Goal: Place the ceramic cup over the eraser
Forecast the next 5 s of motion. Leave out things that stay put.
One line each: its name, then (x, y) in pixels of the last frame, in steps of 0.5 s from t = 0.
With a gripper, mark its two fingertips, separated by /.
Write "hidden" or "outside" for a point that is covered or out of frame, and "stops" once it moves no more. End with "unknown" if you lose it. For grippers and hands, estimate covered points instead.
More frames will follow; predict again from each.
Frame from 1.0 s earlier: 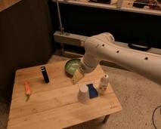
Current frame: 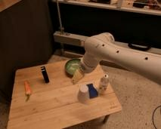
white ceramic cup: (84, 94) (84, 94) (84, 94) (84, 94) (84, 94) (84, 94) (84, 94) (84, 94) (83, 94) (82, 94) (77, 85)
robot's right gripper: (74, 81)/(87, 70) (74, 81)/(87, 70) (74, 81)/(87, 70) (74, 82)/(88, 70) (78, 86)/(91, 74) (77, 91)/(89, 79) (77, 94)/(89, 83) (76, 94)/(87, 84) (77, 95)/(86, 87) (79, 90)/(81, 88) (75, 81)/(76, 80)

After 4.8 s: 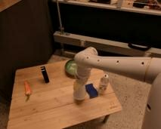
white ceramic cup: (80, 91) (73, 77) (65, 63) (53, 56) (48, 58) (46, 62) (46, 64) (44, 66) (43, 67) (42, 68) (43, 71)
robot's right gripper: (78, 85)/(79, 84) (69, 72)/(70, 71) (64, 56)/(64, 55) (52, 51)/(53, 50) (48, 54)/(48, 53) (44, 57)/(45, 56) (44, 60)/(45, 59) (42, 60)/(43, 60) (40, 64)/(43, 61) (36, 68)/(44, 59) (35, 69)/(44, 58)

